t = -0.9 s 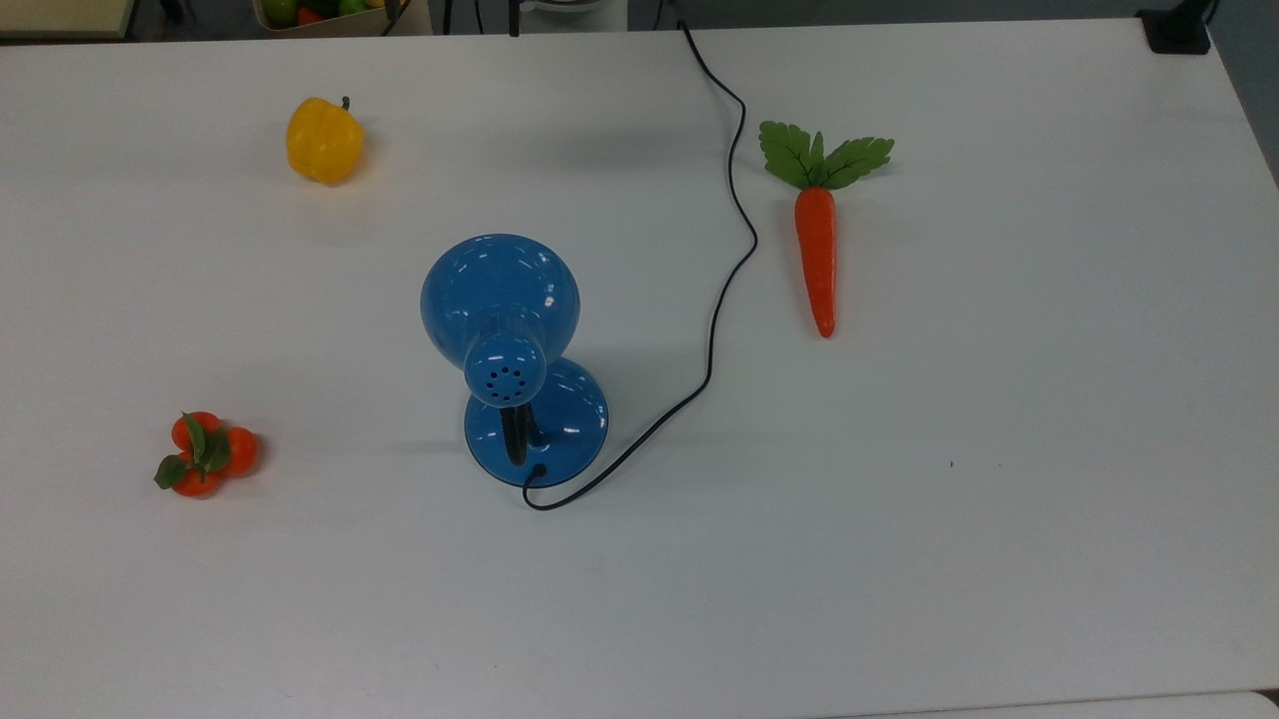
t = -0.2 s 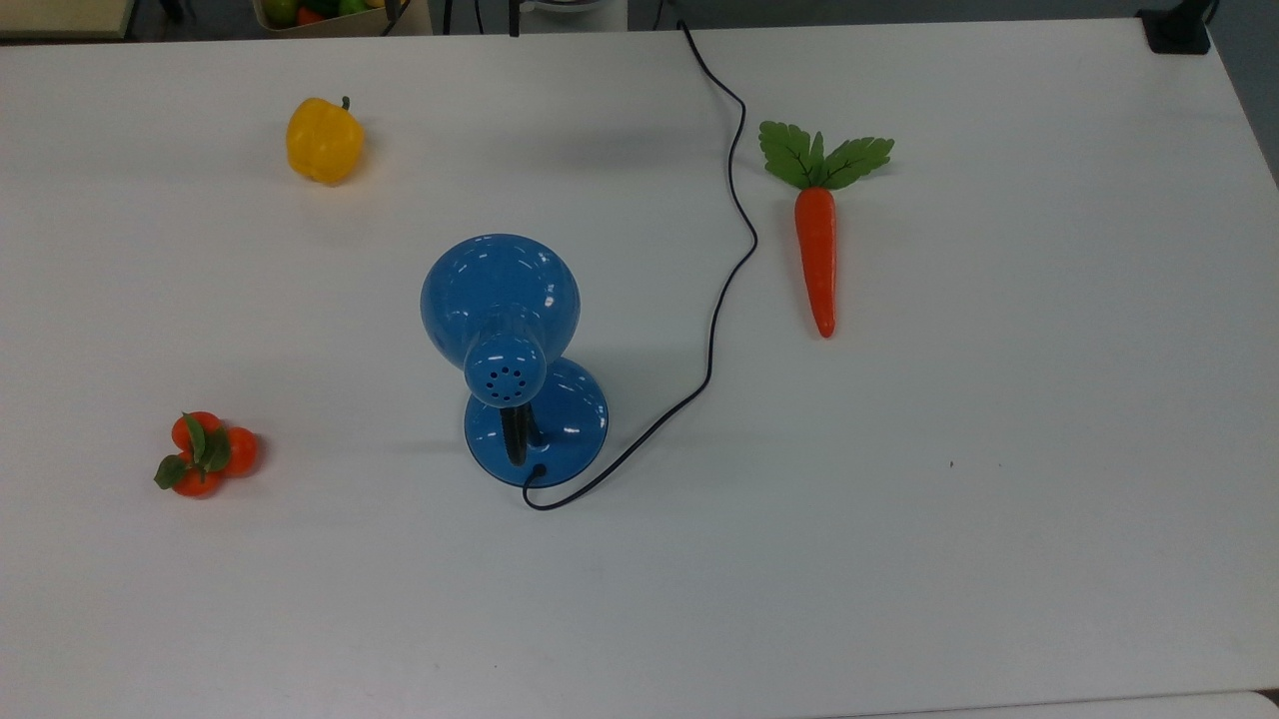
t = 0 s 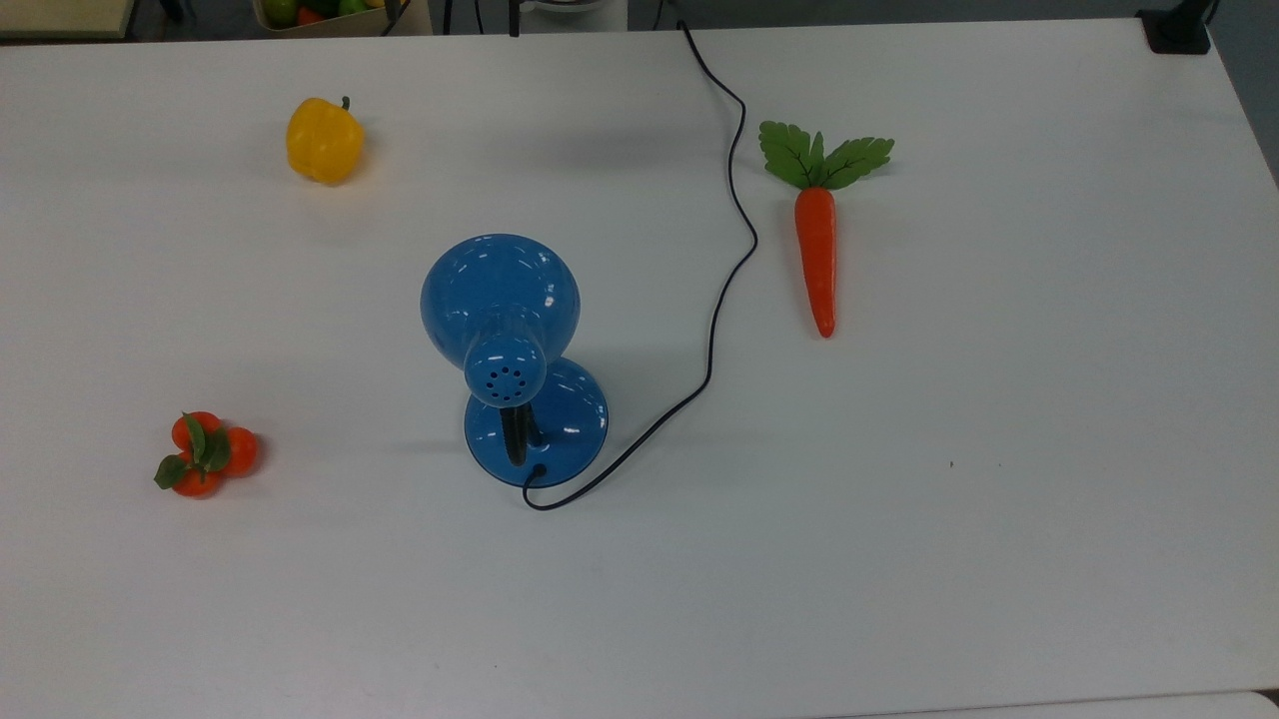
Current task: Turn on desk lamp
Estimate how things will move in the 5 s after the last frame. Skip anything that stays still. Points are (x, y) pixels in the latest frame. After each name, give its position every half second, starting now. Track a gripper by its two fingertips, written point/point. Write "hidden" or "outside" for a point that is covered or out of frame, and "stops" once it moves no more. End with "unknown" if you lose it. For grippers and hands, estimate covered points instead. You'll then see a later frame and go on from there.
robot gripper: (436, 34)/(514, 34) (412, 24)/(532, 34) (432, 32)/(527, 36) (476, 47)/(486, 47) (480, 116)/(490, 116) (488, 214)/(498, 214) (503, 293)/(513, 293) (519, 339)/(529, 339) (527, 367)/(537, 367) (528, 380)/(538, 380) (528, 386)/(538, 386)

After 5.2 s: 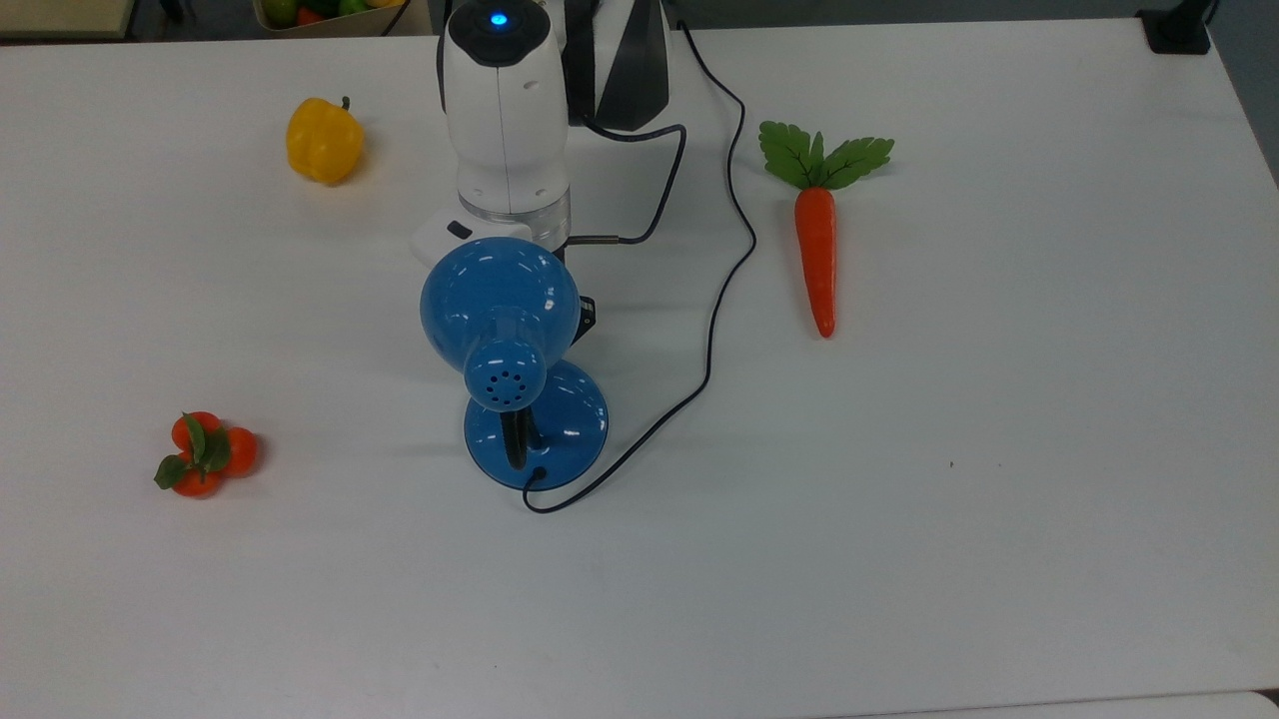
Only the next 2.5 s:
robot gripper: (528, 387)/(538, 387) (527, 390)/(537, 390) (520, 362)/(531, 362) (499, 252)/(520, 252) (472, 107)/(505, 107) (432, 40)/(524, 42)

